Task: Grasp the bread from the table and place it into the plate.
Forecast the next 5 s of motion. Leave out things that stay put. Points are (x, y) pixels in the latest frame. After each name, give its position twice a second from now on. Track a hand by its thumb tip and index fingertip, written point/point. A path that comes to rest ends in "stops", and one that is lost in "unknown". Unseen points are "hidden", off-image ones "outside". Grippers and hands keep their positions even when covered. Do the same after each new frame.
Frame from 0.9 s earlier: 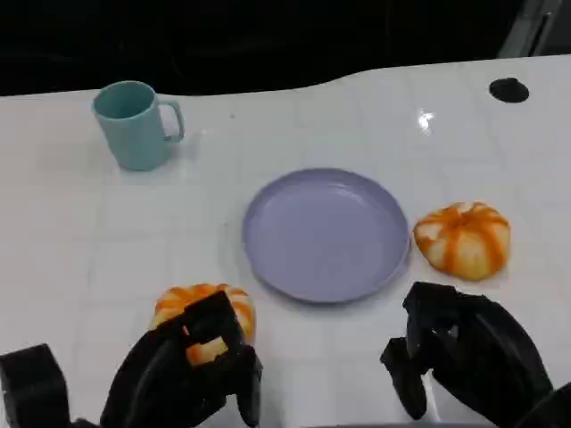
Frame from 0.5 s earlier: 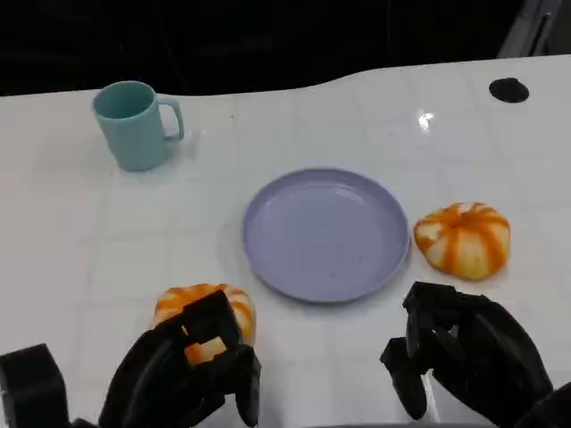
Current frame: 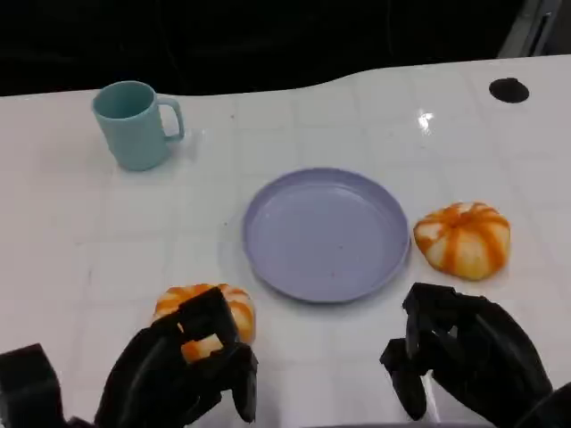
orange striped bread bun: (202, 328) (202, 328) (202, 328) (202, 328) (202, 328) (204, 328) (207, 327) (212, 294) (181, 250) (218, 212) (268, 190)
left robot hand: (249, 419)/(234, 351) (261, 356)/(263, 292) (232, 370)/(253, 258) (194, 382)/(234, 269) (190, 370)/(229, 271) (192, 360)/(228, 287) (204, 358)/(227, 297) (206, 333)/(218, 278) (170, 295)/(184, 243) (205, 259)/(218, 208) (256, 232)/(267, 184)

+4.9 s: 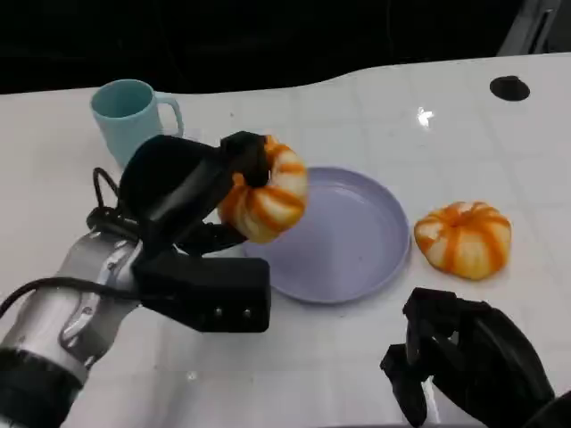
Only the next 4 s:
orange striped bread bun: (260, 189) (300, 193) (335, 237) (338, 246) stops
left robot hand: (249, 232)/(259, 184) (282, 235)/(299, 186) (289, 243)/(320, 187) (282, 249)/(320, 179) (294, 257)/(319, 203) (270, 315)/(277, 267) (265, 383)/(261, 323) (265, 425)/(256, 354) (261, 426)/(255, 356)

